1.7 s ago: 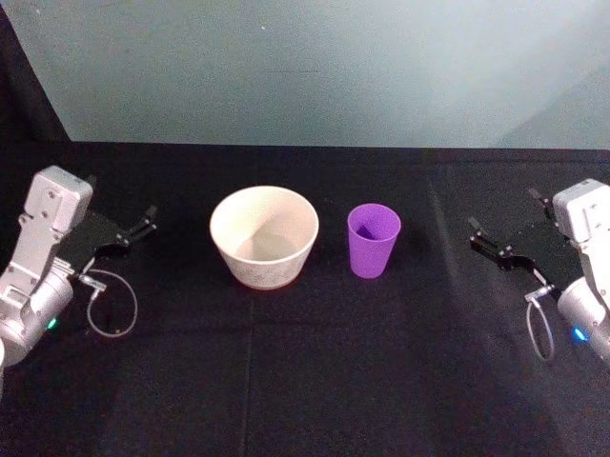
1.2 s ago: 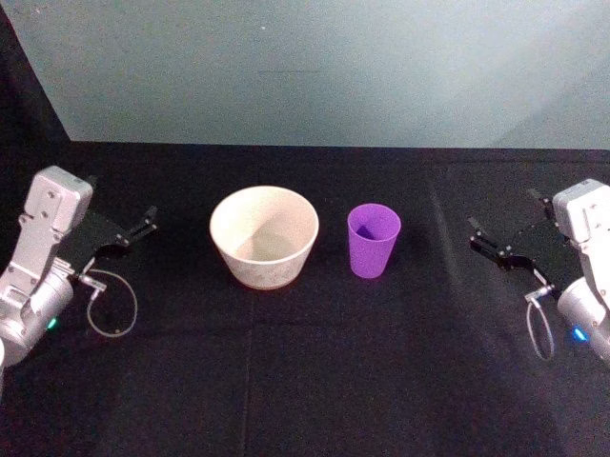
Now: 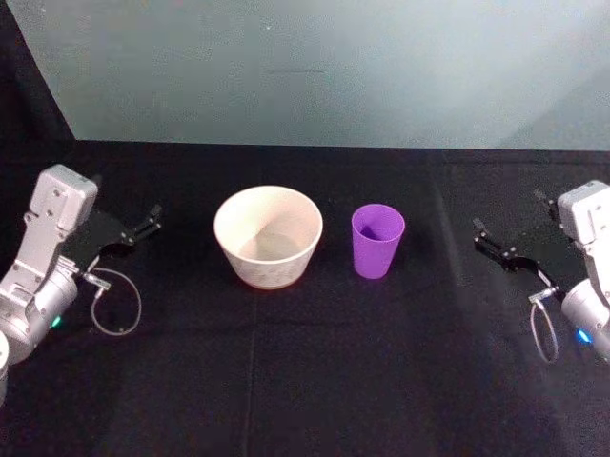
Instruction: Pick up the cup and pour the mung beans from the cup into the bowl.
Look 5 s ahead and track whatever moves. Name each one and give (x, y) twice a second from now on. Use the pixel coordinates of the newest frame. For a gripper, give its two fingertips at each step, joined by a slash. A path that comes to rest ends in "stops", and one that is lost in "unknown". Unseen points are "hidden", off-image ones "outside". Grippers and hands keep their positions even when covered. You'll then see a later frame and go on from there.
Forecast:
purple plastic cup: (376, 240) (376, 240) (376, 240) (375, 240) (373, 240) (373, 240) (373, 240) (373, 240) (373, 240) (383, 222) (393, 203)
robot's right gripper: (473, 222)/(529, 193) (473, 222)/(529, 193) (473, 222)/(529, 193) (474, 236)/(530, 206) (423, 274)/(472, 239) (380, 265)/(427, 231) (359, 250)/(405, 221) (344, 245)/(390, 218) (342, 242)/(382, 219) (349, 233)/(382, 214) (366, 194)/(401, 174)

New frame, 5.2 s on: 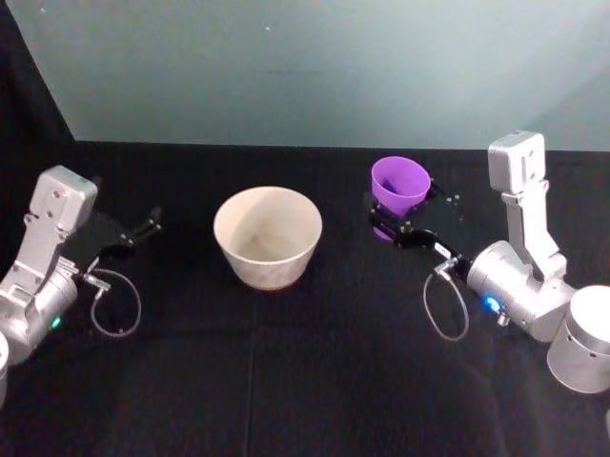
purple plastic cup: (397, 196) (397, 197) (396, 197) (396, 197) (395, 197) (393, 197) (393, 197) (393, 197) (392, 197) (377, 187) (354, 181)
robot's right gripper: (365, 195)/(401, 175) (365, 196)/(400, 176) (365, 196)/(400, 177) (365, 196)/(400, 177) (365, 196)/(400, 177) (365, 196)/(400, 177) (365, 196)/(400, 177) (365, 196)/(400, 177) (365, 196)/(400, 177) (350, 191)/(386, 166) (323, 181)/(356, 148)

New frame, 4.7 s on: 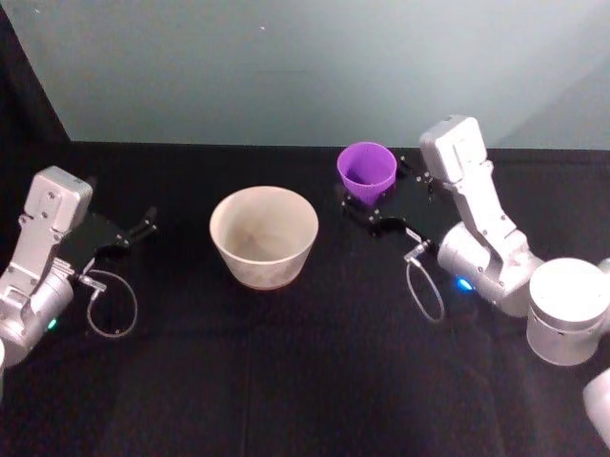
purple plastic cup: (368, 181) (344, 181) (321, 180) (306, 181) (308, 183) (307, 184) (306, 186) (302, 186) stops
green mung beans: hidden hidden hidden hidden hidden hidden (286, 205) (281, 205) (278, 209) (276, 214) (272, 225)
robot's right gripper: (341, 186)/(376, 158) (315, 180)/(345, 145) (297, 192)/(318, 150) (289, 198)/(300, 156) (289, 199)/(292, 157) (290, 202)/(287, 162) (291, 203)/(285, 163) (292, 203)/(284, 164) stops

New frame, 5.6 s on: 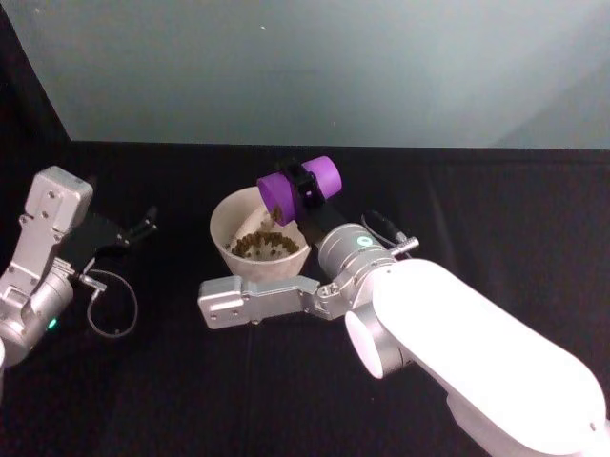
purple plastic cup: (298, 189) (299, 188) (295, 193) (292, 194) (289, 193) (290, 187) (311, 162) (335, 142) (377, 139) (386, 195) (382, 213)
robot's right gripper: (291, 205)/(279, 168) (293, 205)/(280, 168) (291, 209)/(274, 174) (292, 209)/(271, 178) (291, 203)/(264, 177) (289, 203)/(259, 181) (292, 181)/(277, 146) (311, 151)/(327, 105) (348, 148)/(386, 116) (354, 194)/(390, 176) (353, 212)/(387, 193)

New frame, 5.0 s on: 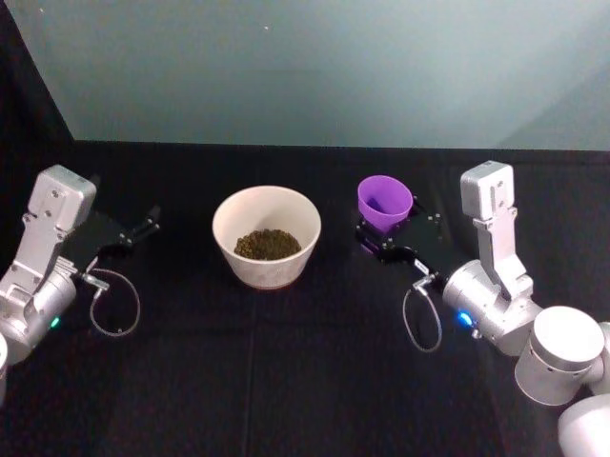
purple plastic cup: (382, 213) (380, 222) (379, 228) stops
robot's right gripper: (353, 212)/(387, 193) (354, 225)/(388, 205) (355, 228)/(389, 208) (356, 225)/(389, 207) (350, 228)/(382, 209) (345, 232)/(389, 206) (357, 205)/(406, 178) (413, 177)/(471, 157) (451, 195)/(509, 184) stops

